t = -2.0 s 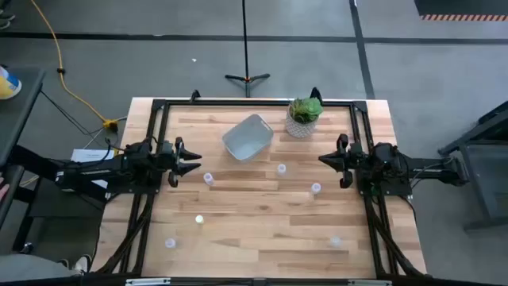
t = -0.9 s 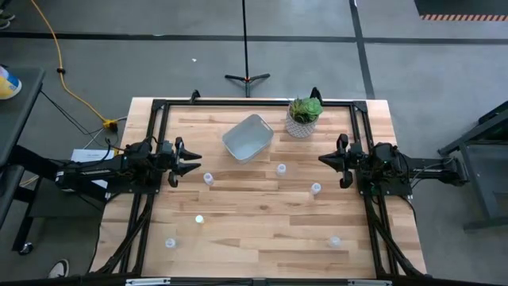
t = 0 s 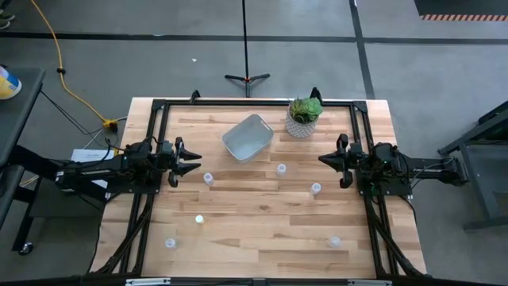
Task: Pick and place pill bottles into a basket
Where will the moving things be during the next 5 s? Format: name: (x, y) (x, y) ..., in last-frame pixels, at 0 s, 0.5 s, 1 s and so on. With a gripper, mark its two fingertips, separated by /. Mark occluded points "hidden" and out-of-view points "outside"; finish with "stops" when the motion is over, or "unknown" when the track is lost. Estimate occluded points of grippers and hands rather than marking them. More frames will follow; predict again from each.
robot's right gripper: (319, 158)/(319, 158) (319, 158)/(319, 158) (319, 158)/(319, 158) (319, 158)/(319, 158) (319, 158)/(319, 158) (326, 137)/(326, 137) (315, 142)/(316, 135) (287, 160)/(290, 147) (280, 172)/(283, 159) (278, 175)/(281, 162) (277, 172)/(280, 163)

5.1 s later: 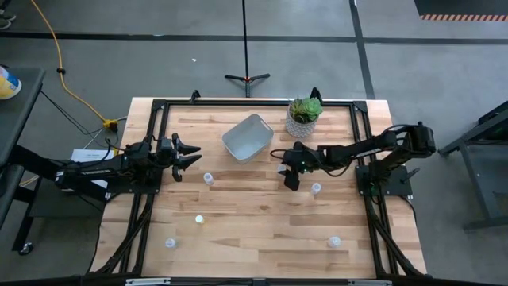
white-capped pill bottle: (281, 170) (266, 148) (262, 143) (257, 138) (255, 135) stops
robot's right gripper: (278, 172)/(280, 164) (263, 148)/(265, 143) (253, 129)/(257, 124) (251, 137)/(254, 132) (251, 139)/(255, 132) (247, 127)/(253, 118) (292, 163)/(293, 152) (314, 186)/(314, 174) (316, 195)/(317, 184) (312, 193)/(314, 182) (313, 191)/(313, 182)

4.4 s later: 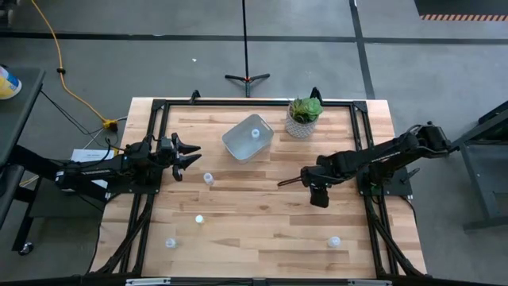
white-capped pill bottle: hidden hidden hidden hidden (252, 131) hidden hidden hidden (252, 147) stops
robot's right gripper: (312, 193)/(314, 182) (313, 192)/(313, 182) (313, 191)/(314, 182) (304, 191)/(305, 185) (258, 136)/(261, 129) (250, 143)/(251, 137) (251, 150)/(252, 144) (249, 148)/(250, 137) (260, 157)/(261, 146) (311, 214)/(311, 206) (329, 235)/(328, 225)

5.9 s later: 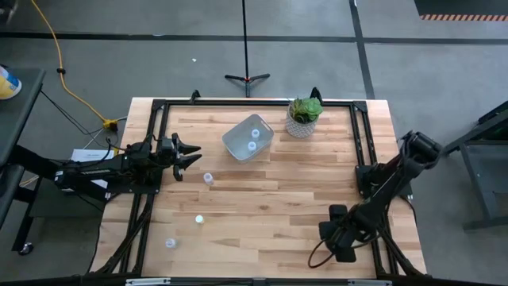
robot's right gripper: (335, 248)/(333, 231) (335, 251)/(333, 235) (330, 245)/(330, 238) (282, 189)/(284, 183) (259, 134)/(262, 129) (263, 136)/(266, 131) (262, 142)/(264, 136) (261, 140)/(265, 130) (232, 127)/(234, 115) (261, 145)/(263, 140) (305, 150)/(305, 148)

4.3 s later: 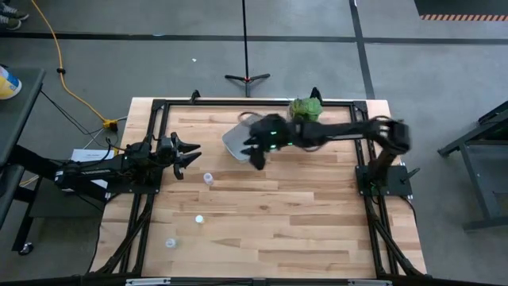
white-capped pill bottle: (209, 180) (209, 180) (209, 180) (209, 180) (209, 180) (209, 180) (209, 180) (209, 180) (209, 180) (210, 179) (225, 164)
robot's left gripper: (200, 146)/(201, 154) (200, 146)/(201, 154) (199, 143)/(201, 151) (193, 133)/(196, 138) (203, 146)/(202, 156) (213, 164)/(211, 175) (216, 174)/(214, 186) (210, 166)/(209, 183) (209, 168)/(208, 183) (210, 172)/(211, 181) (235, 144)/(237, 153)
robot's right gripper: (241, 148)/(243, 141) (292, 144)/(293, 142) (316, 152)/(316, 152) (320, 145)/(320, 145) (320, 143)/(320, 143) (319, 146)/(319, 146) stops

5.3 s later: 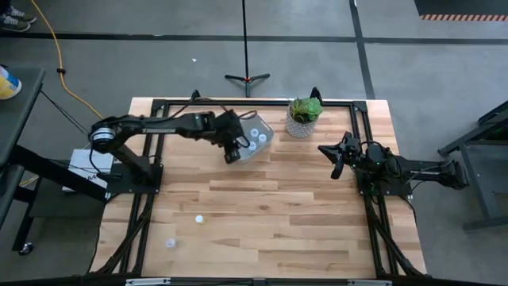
robot's left gripper: (237, 140)/(239, 147) (235, 142)/(238, 150) (235, 142)/(239, 152) (249, 144)/(250, 154) (217, 175)/(215, 186) (194, 194)/(193, 205) (198, 210)/(195, 221) (202, 212)/(198, 227) (201, 210)/(197, 228) (203, 212)/(200, 226) (203, 214)/(201, 223)

